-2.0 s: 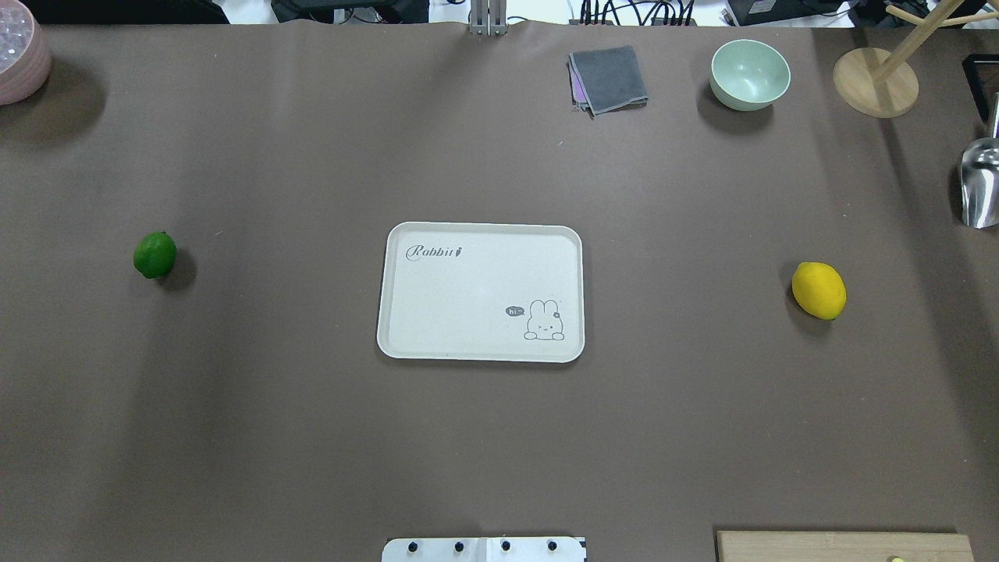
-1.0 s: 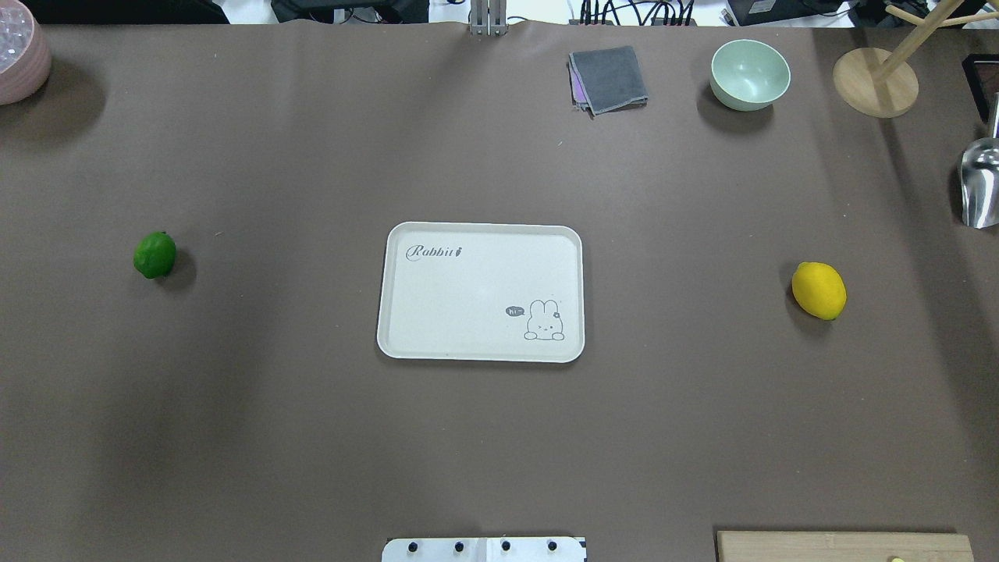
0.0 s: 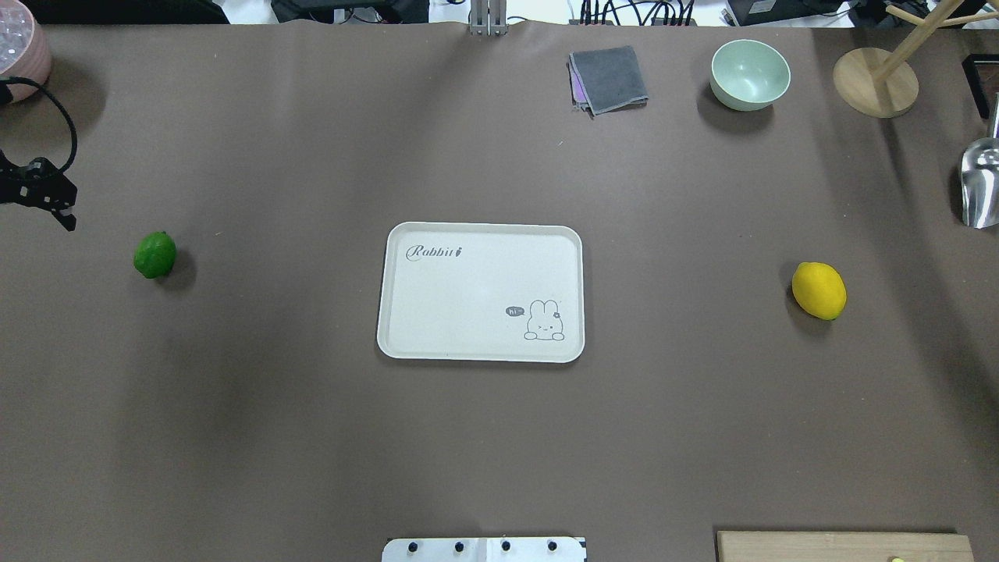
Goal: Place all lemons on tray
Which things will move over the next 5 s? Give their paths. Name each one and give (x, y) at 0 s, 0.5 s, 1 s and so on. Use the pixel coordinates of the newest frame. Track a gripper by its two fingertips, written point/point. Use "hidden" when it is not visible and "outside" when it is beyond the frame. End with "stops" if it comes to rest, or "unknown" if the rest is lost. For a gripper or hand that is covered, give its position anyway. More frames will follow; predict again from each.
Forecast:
green lemon: (155, 254) (155, 254) (155, 254) (155, 254) (151, 256) (148, 257) (112, 243) (48, 212) (25, 181) (37, 162) (58, 158)
yellow lemon: (819, 290) (819, 290) (819, 290) (819, 290) (819, 290) (819, 290) (819, 290) (821, 291) (823, 290) (827, 278) (810, 259)
robot's left gripper: outside/(72, 229) (51, 252)/(119, 240) (86, 256)/(149, 245) (107, 260)/(166, 250) (123, 266)/(174, 256) (137, 266)/(169, 260) (101, 253)/(135, 246) (17, 224)/(57, 218) (5, 192)/(49, 186) (18, 171)/(63, 165) (60, 165)/(105, 157)
robot's right gripper: outside (981, 207)/outside (880, 226)/(938, 227) (828, 238)/(885, 239) (803, 254)/(855, 251) (786, 275)/(836, 269) (783, 288)/(833, 282) (793, 295)/(842, 289) (800, 294)/(836, 291) (806, 279)/(842, 277) (774, 239)/(809, 235)

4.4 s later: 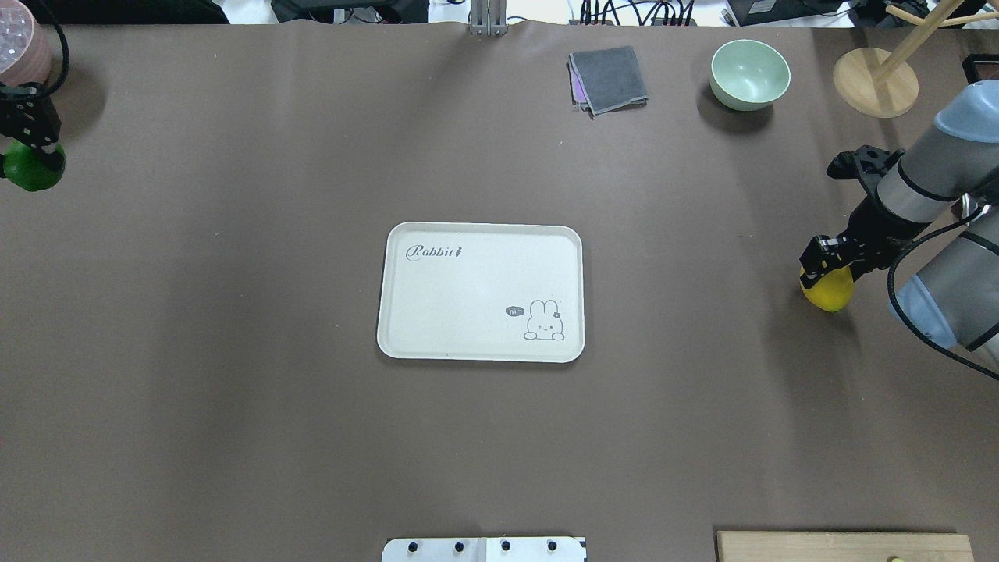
green lemon: (34, 164) (43, 158) (116, 161) (199, 165) (279, 169) (315, 173) (363, 199) (401, 230) (417, 247) (418, 250) (424, 255)
yellow lemon: (827, 283) (826, 267) (747, 232) (658, 194) (573, 162) (549, 198) (542, 235) (528, 259) (514, 271) stops
robot's left gripper: (14, 174)/(59, 168) (42, 165)/(86, 158) (132, 167)/(174, 158) (242, 181)/(280, 171) (265, 180)/(302, 171) (307, 188)/(343, 179) (348, 205)/(383, 196) (395, 244)/(429, 236) (405, 256)/(438, 249) (406, 255)/(440, 248) (395, 253)/(453, 241)
robot's right gripper: (804, 286)/(840, 283) (791, 256)/(826, 253) (707, 189)/(742, 183) (615, 150)/(648, 142) (553, 169)/(583, 157) (528, 219)/(555, 203) (527, 244)/(553, 227) (524, 270)/(556, 248) (533, 250)/(569, 227) (563, 212)/(600, 193) (623, 178)/(661, 163)

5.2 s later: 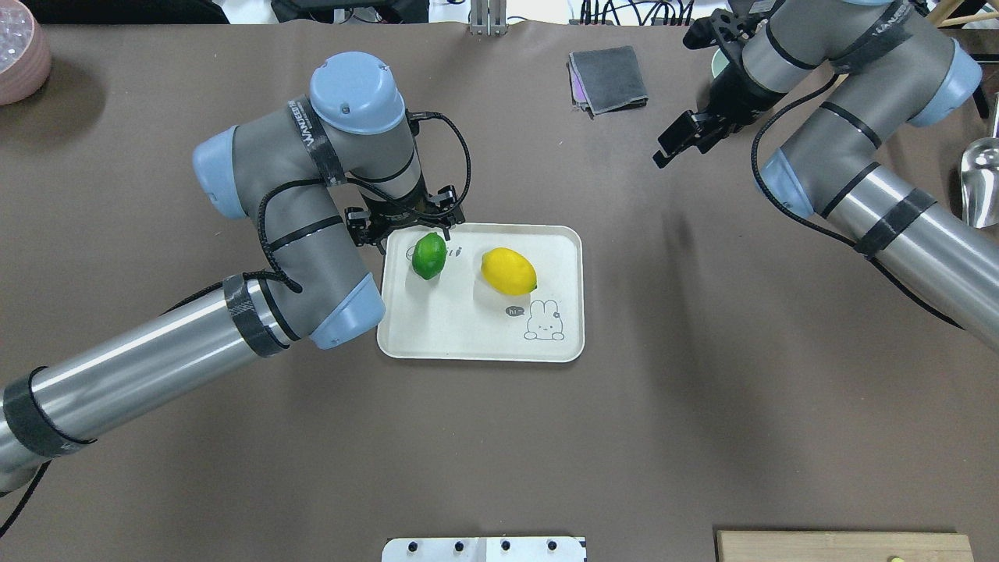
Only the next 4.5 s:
robot's left gripper: (385, 248)/(443, 236) (251, 191)/(311, 183) (108, 180)/(171, 178) outside/(26, 213) outside outside outside outside stops
robot's right gripper: (654, 166)/(694, 152) (741, 160)/(782, 151) (821, 189)/(867, 184) (906, 194)/(966, 192) (990, 178)/outside outside outside outside outside outside

